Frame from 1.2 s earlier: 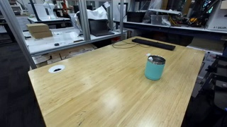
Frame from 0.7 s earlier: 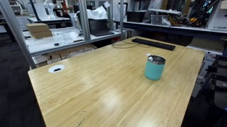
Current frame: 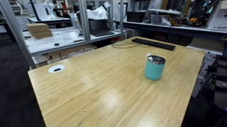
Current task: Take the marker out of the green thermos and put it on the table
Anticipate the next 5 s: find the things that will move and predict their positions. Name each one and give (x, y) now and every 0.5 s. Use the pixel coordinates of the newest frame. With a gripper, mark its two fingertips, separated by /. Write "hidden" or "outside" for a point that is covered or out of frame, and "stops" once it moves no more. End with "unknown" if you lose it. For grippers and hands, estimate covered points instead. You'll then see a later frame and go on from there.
black robot gripper: outside outside outside outside outside (169, 12)/(188, 16) (167, 19)/(184, 25) (163, 29)/(180, 36) (160, 37)/(177, 43) (159, 36)/(177, 42) (160, 36)/(175, 43)

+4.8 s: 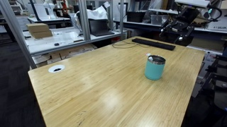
marker with white end: (153, 66) (153, 66) (153, 66) (153, 66) (153, 66) (151, 66) (149, 65) (149, 61) (151, 46) (154, 38) (154, 50)
green thermos mug: (155, 67) (155, 67) (155, 67) (155, 67) (154, 67) (152, 67) (151, 67) (150, 66) (151, 65) stops
black robot gripper: (160, 36)/(177, 42) (160, 38)/(173, 43) (157, 42)/(167, 48) (153, 47)/(162, 52) (153, 52)/(160, 57) (150, 54)/(156, 58) (148, 56)/(151, 59) (147, 54)/(149, 55) (149, 40)/(151, 42) (152, 33)/(154, 35) (150, 48)/(152, 50)

